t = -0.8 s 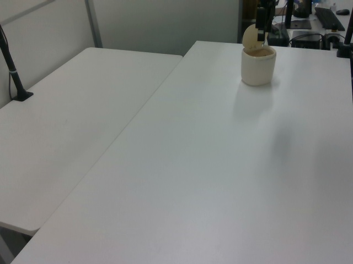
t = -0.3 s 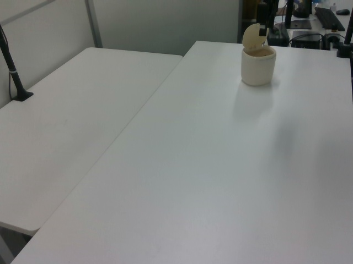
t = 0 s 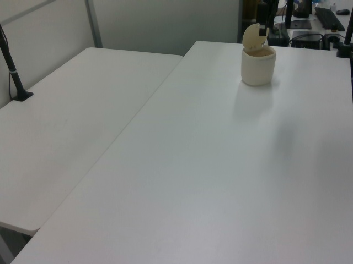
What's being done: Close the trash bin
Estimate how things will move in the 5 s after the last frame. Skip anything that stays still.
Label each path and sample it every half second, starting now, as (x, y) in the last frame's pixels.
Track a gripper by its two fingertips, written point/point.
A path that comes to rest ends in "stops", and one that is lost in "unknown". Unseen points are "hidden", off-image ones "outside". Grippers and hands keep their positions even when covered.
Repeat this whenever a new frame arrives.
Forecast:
cream trash bin lid: (255, 37) (255, 37) (255, 36) (255, 36) (255, 36) (255, 36) (256, 37) (257, 43) (258, 51) stops
gripper: (270, 27)/(263, 35) (267, 33)/(266, 35) (262, 15)/(260, 16) (252, 11)/(252, 11) (258, 12)/(257, 12) (259, 18)/(258, 18) (259, 23)/(258, 23) (258, 41)/(258, 42) (257, 52)/(257, 52) (258, 48)/(256, 49) (269, 26)/(262, 28)

